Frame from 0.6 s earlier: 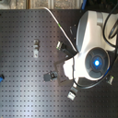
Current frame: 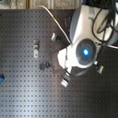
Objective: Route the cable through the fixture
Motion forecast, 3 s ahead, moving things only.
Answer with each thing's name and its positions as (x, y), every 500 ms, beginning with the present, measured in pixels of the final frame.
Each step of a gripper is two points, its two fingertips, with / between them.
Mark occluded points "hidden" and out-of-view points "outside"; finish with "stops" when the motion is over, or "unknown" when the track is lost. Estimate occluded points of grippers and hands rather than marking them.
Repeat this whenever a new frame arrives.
white cable: (75, 49) (74, 48) (73, 47) (72, 46) (72, 45) stops
robot's right gripper: (73, 54)/(74, 54) (69, 52)/(70, 52) (68, 50)/(69, 50) (68, 50)/(69, 50) (69, 49)/(69, 49) (69, 49)/(70, 49) (68, 48)/(69, 48)

